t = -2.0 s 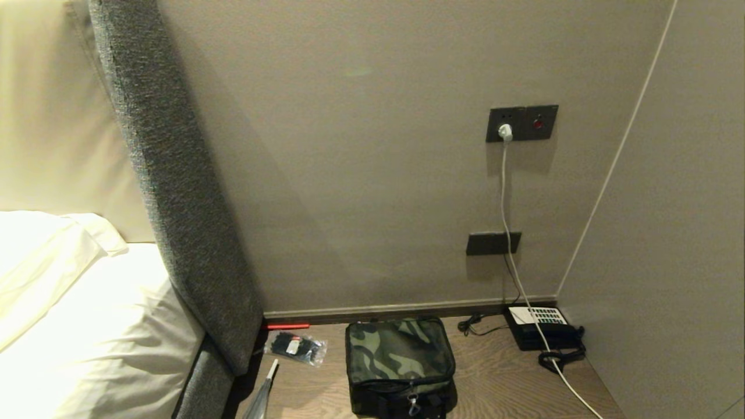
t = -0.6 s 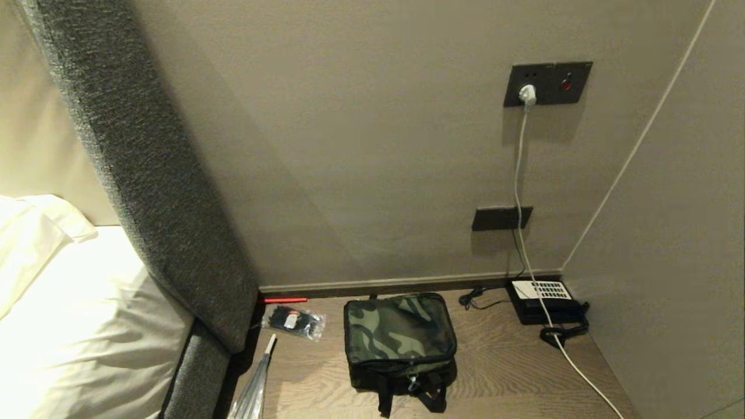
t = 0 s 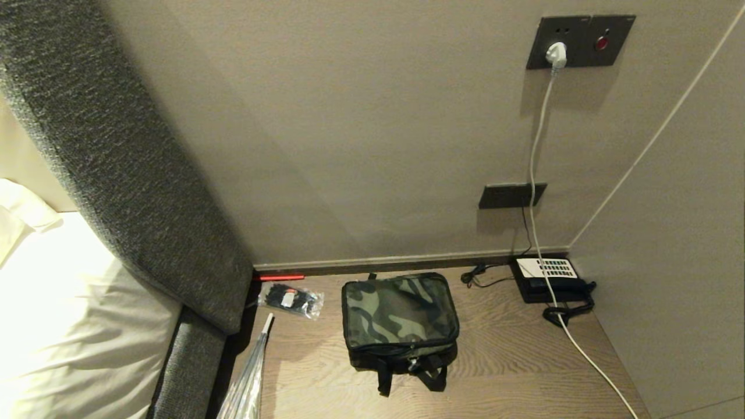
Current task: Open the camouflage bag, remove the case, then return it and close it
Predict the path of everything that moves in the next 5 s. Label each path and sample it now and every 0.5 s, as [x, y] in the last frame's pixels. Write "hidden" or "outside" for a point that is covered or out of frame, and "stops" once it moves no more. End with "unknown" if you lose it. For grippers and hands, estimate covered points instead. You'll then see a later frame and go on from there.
camouflage bag: [400, 322] [400, 307] [401, 291] [402, 276] [403, 260] [403, 255] stops
robot's right gripper: outside outside outside outside outside outside outside outside [668, 349] [514, 291] [465, 310]

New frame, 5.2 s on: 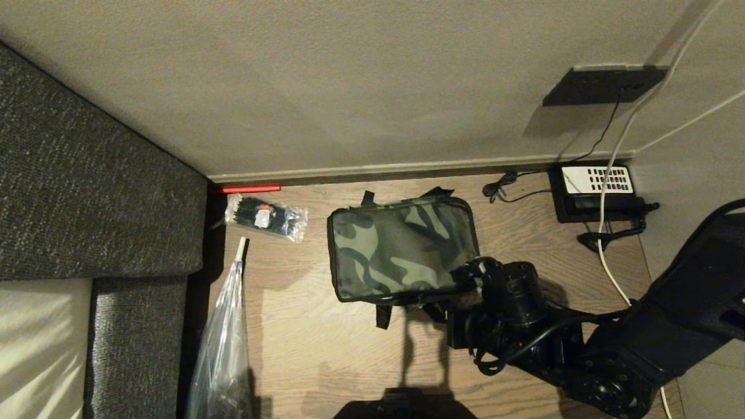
robot's right gripper: [451, 316] [437, 314] [428, 313] [424, 318] [415, 308] [419, 302] [420, 301] [423, 303] [429, 300] [438, 310] [444, 313]

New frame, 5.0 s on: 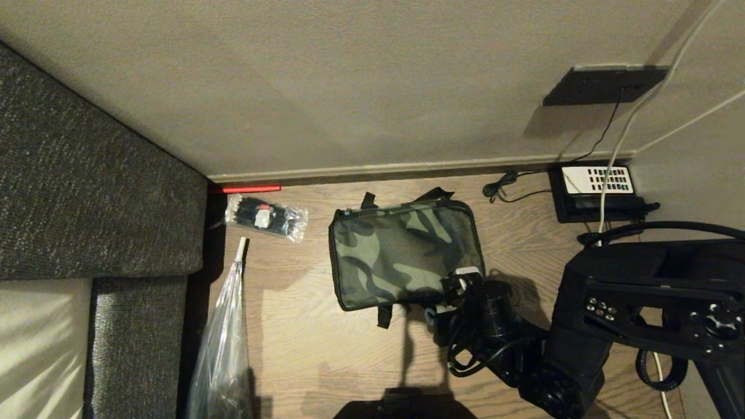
robot's right gripper: [444, 313] [455, 306] [465, 301] [478, 300] [491, 293] [491, 290] [496, 288] [499, 284] [499, 286] [488, 287] [486, 290]

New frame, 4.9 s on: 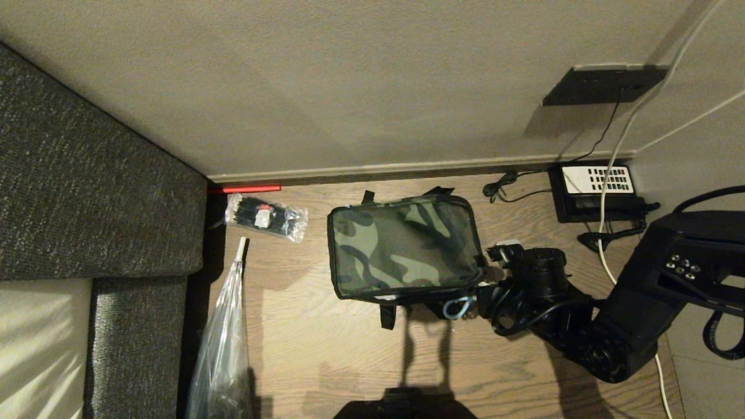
robot's right gripper: [485, 287] [493, 291] [502, 286] [503, 279] [503, 280] [504, 282] [523, 284] [533, 272] [514, 261] [492, 257] [491, 260]

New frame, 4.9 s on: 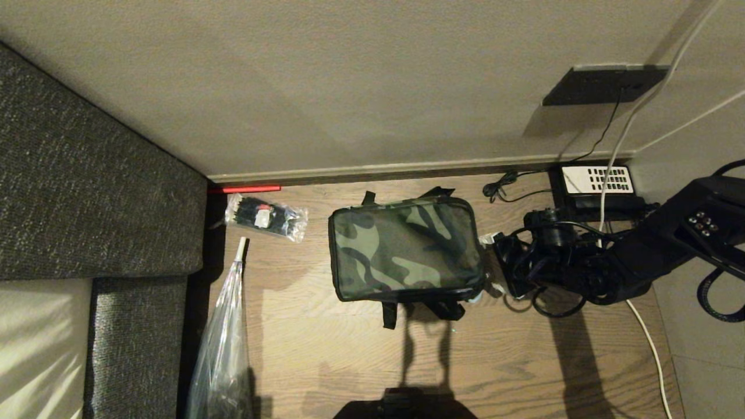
robot's right gripper: [491, 261] [499, 264] [495, 262] [479, 261] [481, 264] [484, 264] [484, 262] [504, 248] [505, 247] [492, 247] [485, 228]

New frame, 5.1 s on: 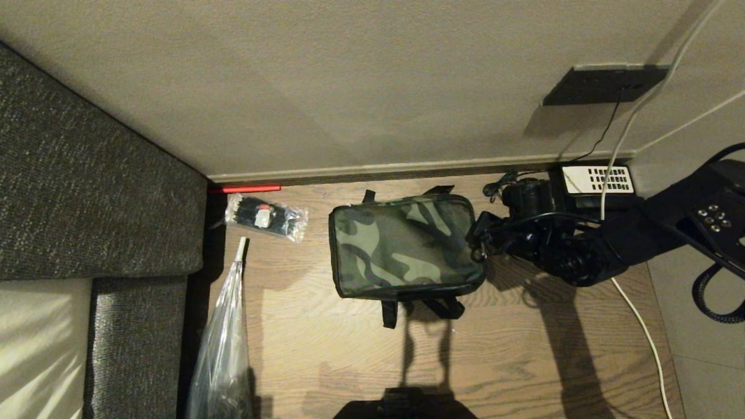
robot's right gripper: [485, 226] [484, 212] [483, 201] [481, 190] [479, 180] [475, 175] [475, 168] [474, 174] [473, 181] [463, 178] [460, 167]

